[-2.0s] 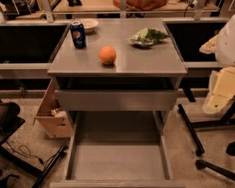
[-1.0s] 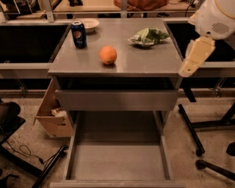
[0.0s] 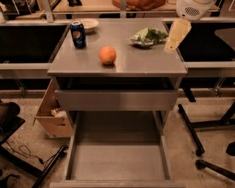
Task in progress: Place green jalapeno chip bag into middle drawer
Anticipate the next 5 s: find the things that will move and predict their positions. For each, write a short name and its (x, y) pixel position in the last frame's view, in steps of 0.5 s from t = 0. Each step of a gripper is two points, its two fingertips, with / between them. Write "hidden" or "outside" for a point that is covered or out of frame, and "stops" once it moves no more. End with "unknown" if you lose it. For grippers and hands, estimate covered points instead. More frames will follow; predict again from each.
green jalapeno chip bag: (148, 37) (148, 37) (148, 37) (148, 37) (148, 37) (145, 38) (140, 40) (139, 39) (137, 39) (134, 29) (141, 15)
robot gripper: (168, 51)/(174, 13) (156, 43)/(162, 14) (147, 39)/(152, 15) (141, 40)/(145, 19) (137, 46)/(141, 27) (133, 47)/(137, 31) (132, 45)/(134, 35) (134, 41)/(134, 38) (133, 38)/(134, 36) (130, 28)/(131, 26) (136, 14)/(137, 11)

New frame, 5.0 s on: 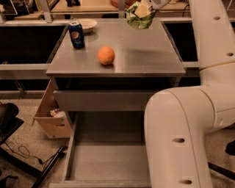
green jalapeno chip bag: (141, 15) (158, 9) (175, 3) (180, 9) (196, 15) (195, 42) (178, 82) (172, 88) (159, 105) (147, 120) (140, 129)
robot gripper: (136, 14)/(137, 11) (152, 7)/(153, 6) (169, 0)/(170, 0) (173, 4)/(174, 1) (188, 9)/(189, 6) (186, 38)/(186, 35) (172, 79)/(172, 75) (167, 84)/(167, 81) (154, 102)/(155, 99) (144, 117)/(144, 114) (137, 127)/(137, 124)

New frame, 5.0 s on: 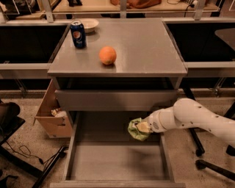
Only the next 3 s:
green jalapeno chip bag: (140, 129) (138, 133) (136, 138) (135, 143) (131, 158) stops
robot gripper: (137, 127)/(137, 124) (135, 131)/(135, 129) (133, 135)/(134, 133) (132, 138)/(132, 134) (127, 145)/(129, 140) (126, 144)/(127, 139) (125, 140)/(126, 134)

